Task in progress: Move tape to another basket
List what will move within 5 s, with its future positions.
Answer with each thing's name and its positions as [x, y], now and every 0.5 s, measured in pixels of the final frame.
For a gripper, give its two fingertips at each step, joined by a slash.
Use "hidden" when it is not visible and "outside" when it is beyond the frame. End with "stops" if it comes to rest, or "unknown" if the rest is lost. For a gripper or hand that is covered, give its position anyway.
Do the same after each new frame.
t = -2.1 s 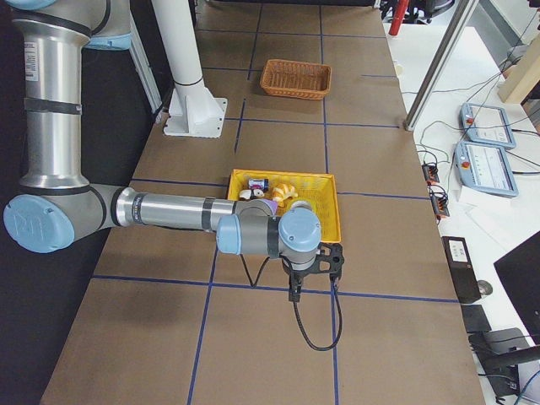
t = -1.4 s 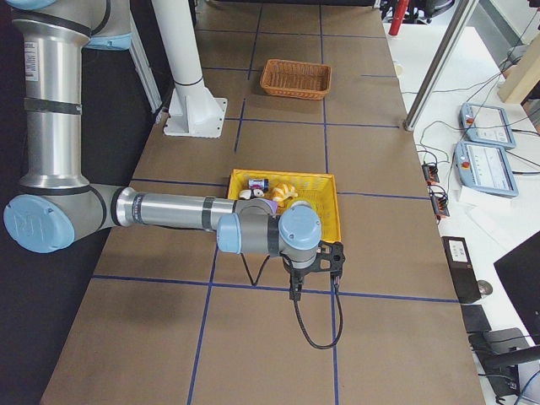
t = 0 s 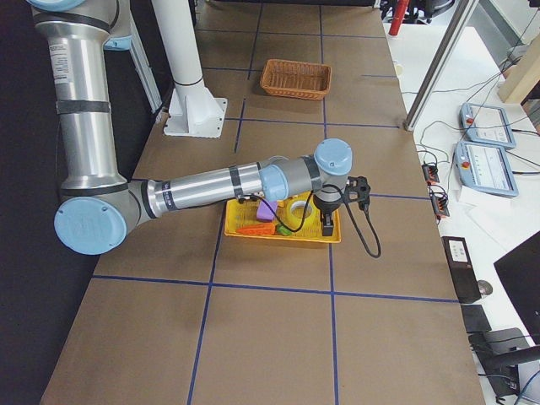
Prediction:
yellow tape roll: [299, 212] [299, 212] [299, 212] [299, 212] [299, 212] [300, 211] [305, 209] [314, 195] [322, 168] [311, 132] [299, 95]
robot's left gripper: outside outside outside outside outside outside outside outside outside [317, 13]/[315, 17] [310, 34]/[312, 32]
robot's right gripper: [323, 204]/[325, 230] [318, 192]/[319, 214] [311, 198]/[312, 219] [305, 206]/[306, 226] [300, 214]/[300, 234] [298, 216]/[298, 234] [298, 221]/[298, 226] [311, 205]/[311, 210] [321, 159]/[321, 164] [311, 130]/[310, 134] [301, 107]/[300, 112]

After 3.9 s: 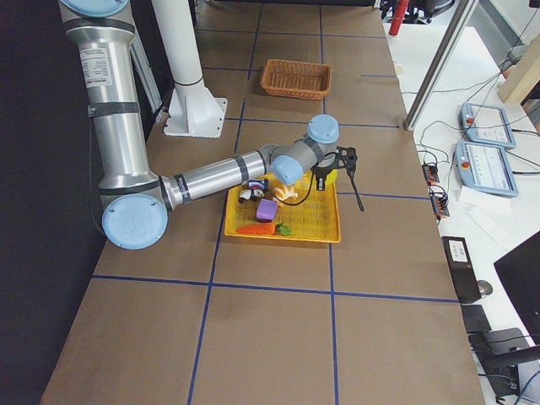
yellow tape roll: [324, 175] [313, 138] [301, 101] [288, 77] [273, 57] [263, 51] [255, 46] stops
robot's left gripper: outside [317, 8]/[315, 13] [311, 32]/[313, 31] [299, 42]/[304, 32] [282, 36]/[290, 19] [271, 35]/[280, 17] [263, 40]/[273, 22] [257, 42]/[267, 25] [253, 44]/[263, 27] [254, 44]/[262, 30] [256, 39]/[258, 35]
robot's right gripper: [323, 168]/[322, 172] [313, 133]/[312, 138] [303, 111]/[302, 116] [293, 85]/[292, 89] [274, 66]/[273, 71] [257, 56]/[256, 61] [255, 54]/[254, 59] [254, 54]/[254, 59] [254, 54]/[253, 58] [253, 52]/[252, 59] [254, 45]/[251, 66]

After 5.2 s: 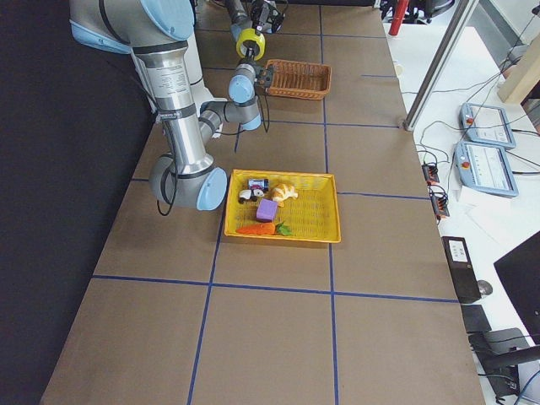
yellow tape roll: [251, 45] [264, 46] [277, 47] [287, 50] [288, 61] [289, 71] [290, 76] stops
robot's left gripper: [256, 37]/[258, 34] [267, 29]/[269, 26] [282, 37]/[283, 34] [291, 50]/[292, 49] [295, 62]/[295, 63] [291, 74]/[290, 76] [290, 80]/[289, 82] [295, 70]/[292, 77] [306, 38]/[301, 47] [310, 13]/[306, 20] outside/[306, 4]
robot's right gripper: [254, 45]/[251, 66] [256, 45]/[252, 66] [277, 51]/[273, 74] [303, 77]/[303, 99] [322, 115]/[325, 134] [323, 145]/[330, 164] [326, 164]/[333, 186] [323, 173]/[331, 196] [309, 214]/[318, 239] [285, 258]/[290, 288] [283, 261]/[287, 292]

